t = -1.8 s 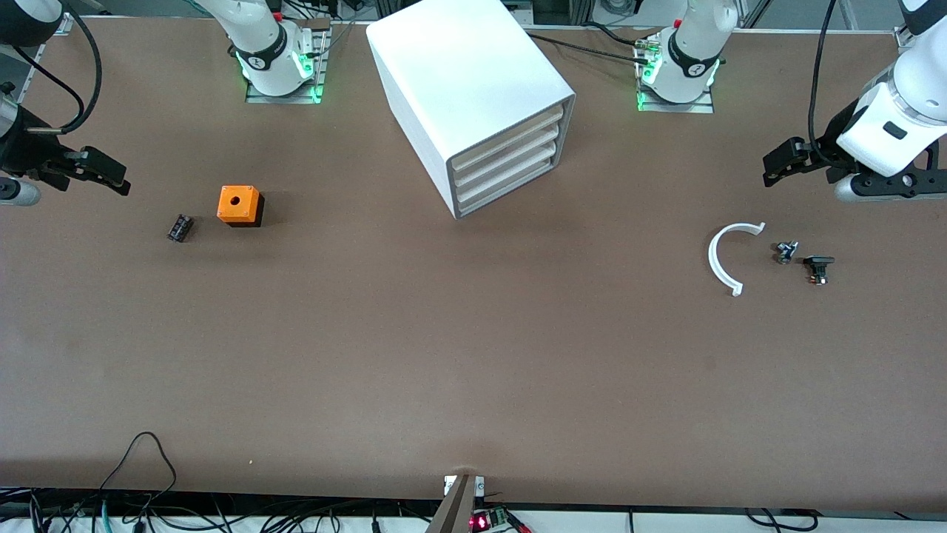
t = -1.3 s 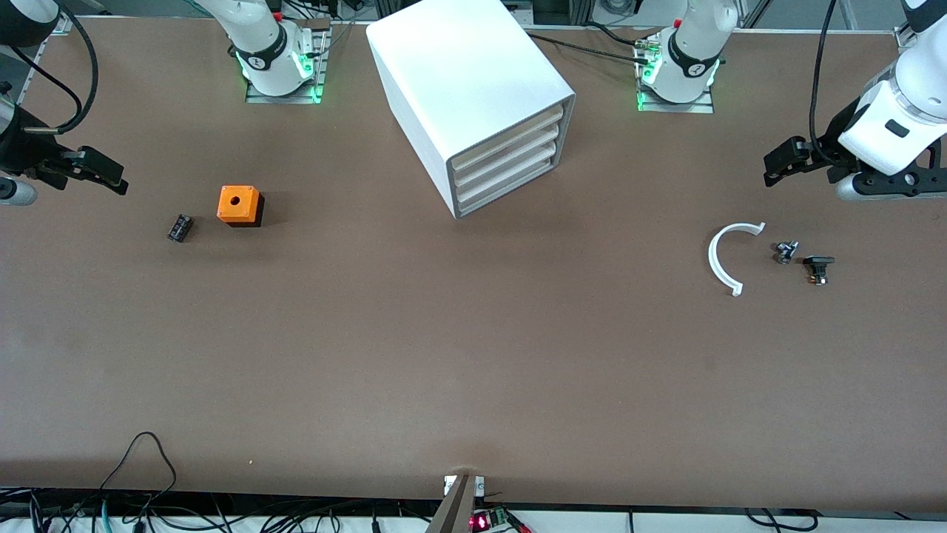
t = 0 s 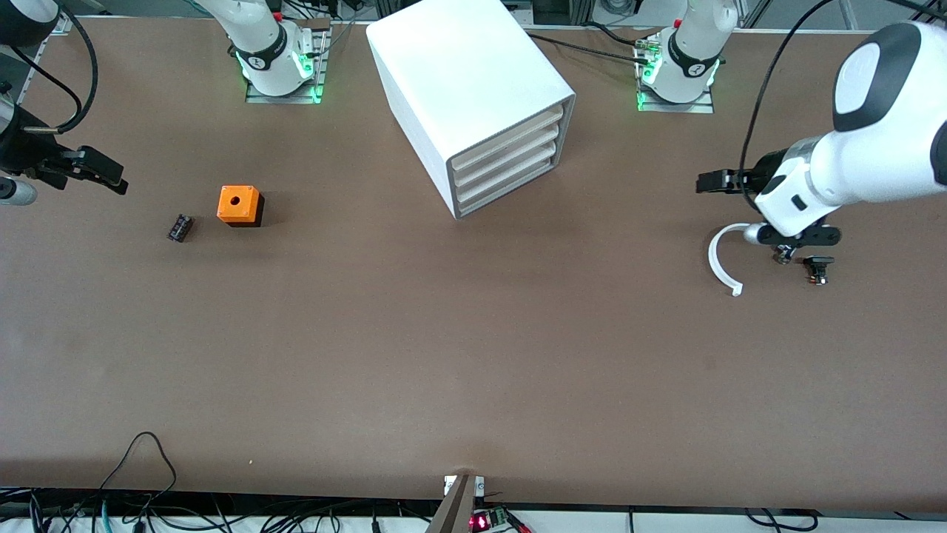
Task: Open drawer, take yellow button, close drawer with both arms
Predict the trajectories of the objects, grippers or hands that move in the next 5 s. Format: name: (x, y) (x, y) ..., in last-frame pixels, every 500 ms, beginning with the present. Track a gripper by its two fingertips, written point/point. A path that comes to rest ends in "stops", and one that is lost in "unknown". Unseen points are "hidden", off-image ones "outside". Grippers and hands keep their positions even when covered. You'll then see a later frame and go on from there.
white drawer: (491, 107) (491, 107) (491, 107) (491, 107) (491, 107) (491, 107) (514, 143) (524, 159) stops
yellow button with black body: hidden hidden hidden hidden hidden hidden (515, 153) (527, 170) stops
robot's left gripper: (696, 185)/(742, 187) (607, 142)/(636, 151) (552, 130)/(580, 143) (548, 141)/(571, 160) (528, 128)/(546, 143) (528, 127)/(533, 132) (560, 164)/(565, 168) (579, 176)/(589, 188) (664, 208)/(689, 235) (772, 195)/(815, 219) (788, 180)/(848, 183)
robot's right gripper: (66, 185)/(122, 190) (67, 185)/(123, 190) (68, 185)/(124, 190) (86, 191)/(141, 194) (141, 216)/(194, 214) (192, 255)/(243, 249) (247, 265)/(299, 251) (322, 261)/(366, 232) (446, 233)/(475, 192) (500, 209)/(518, 166) (508, 210)/(509, 167)

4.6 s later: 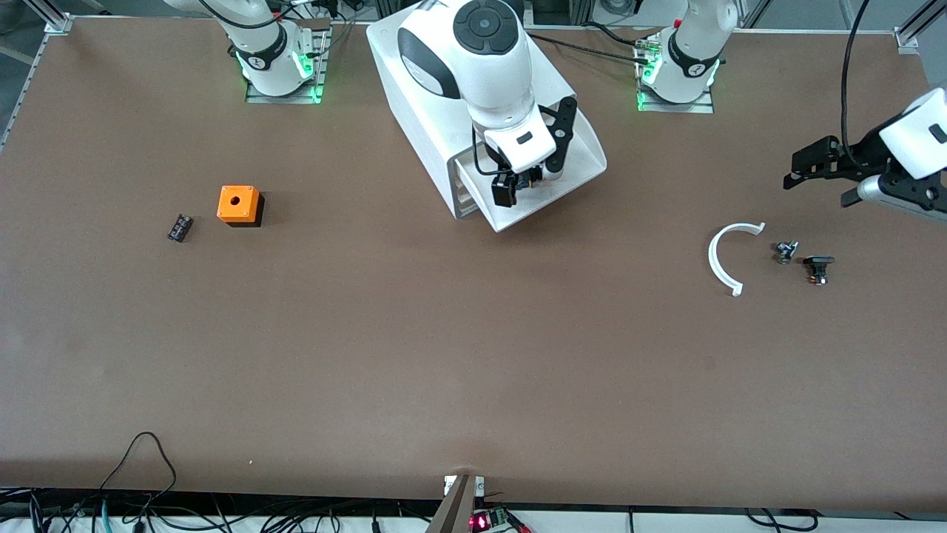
yellow button with black body: (530, 175) (530, 175) (530, 175) (530, 175) (530, 175) (530, 175) (527, 181) (480, 198) (381, 228) (282, 259) (246, 266)
robot's left gripper: (785, 186)/(837, 202) (792, 181)/(850, 183) (796, 182)/(855, 183) (801, 184)/(858, 184) (800, 184)/(858, 184) (799, 184)/(856, 184) (798, 185)/(856, 185) (789, 184)/(848, 187) (712, 227)/(758, 230) (612, 248)/(653, 238) (546, 205)/(584, 190)
robot's right gripper: (509, 203)/(521, 160) (505, 215)/(504, 172) (516, 204)/(511, 163) (518, 202)/(512, 161) (519, 201)/(513, 163) (517, 193)/(515, 176) (521, 190)/(519, 173) (469, 224)/(479, 207) (330, 279)/(349, 268) (249, 282)/(270, 277) (221, 260)/(240, 258)

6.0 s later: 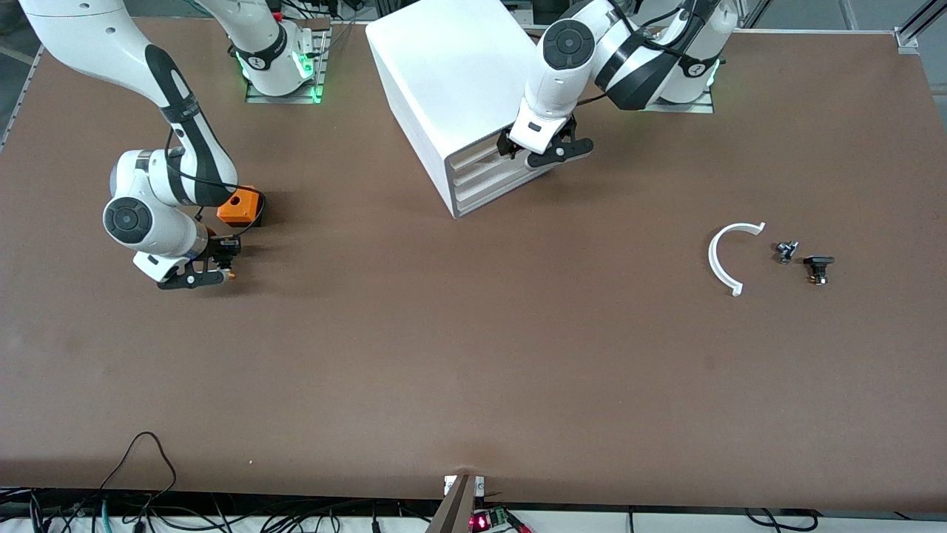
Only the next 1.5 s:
robot's left gripper: (511, 156)/(550, 145) (563, 218)/(604, 209) (671, 229)/(721, 229) (787, 173)/(845, 178)
robot's right gripper: (214, 252)/(231, 251) (203, 257)/(235, 254) (188, 261)/(232, 257) (161, 236)/(212, 234)

